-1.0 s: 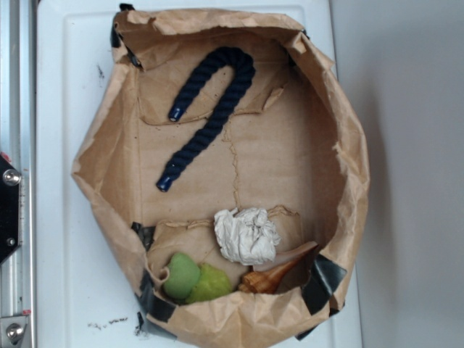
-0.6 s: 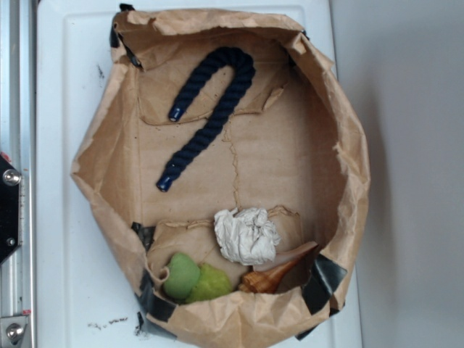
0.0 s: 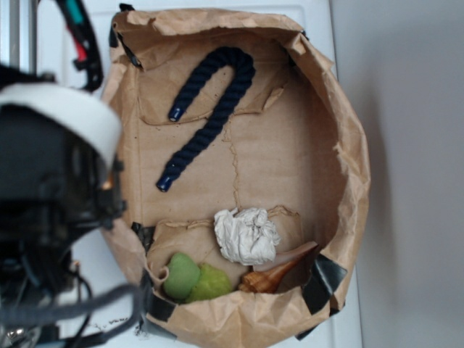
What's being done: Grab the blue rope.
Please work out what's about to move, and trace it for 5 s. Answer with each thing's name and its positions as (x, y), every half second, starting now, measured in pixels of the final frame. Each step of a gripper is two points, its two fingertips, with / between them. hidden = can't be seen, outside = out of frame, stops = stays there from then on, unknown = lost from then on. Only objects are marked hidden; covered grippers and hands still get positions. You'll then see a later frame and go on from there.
crumpled white paper: (246, 236) (246, 236) (246, 236) (246, 236) (246, 236) (246, 236) (244, 235) (245, 237) (255, 242) stops
black robot gripper: (22, 279)/(64, 276) (136, 232)/(175, 224) (149, 228)/(189, 218) (152, 225)/(191, 210) (167, 211)/(198, 190) (223, 201)/(248, 180) (212, 204)/(235, 184) (207, 206)/(229, 188) (218, 205)/(241, 189) (219, 193)/(236, 181) (219, 181)/(232, 173)

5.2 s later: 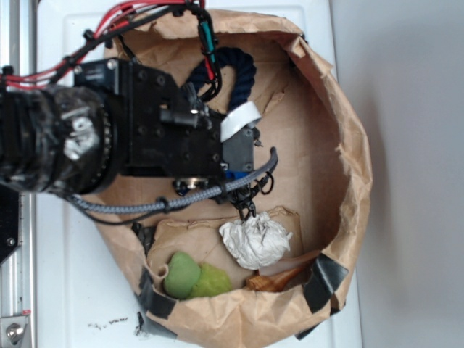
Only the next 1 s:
dark blue rope: (217, 113) (219, 125) (222, 136)

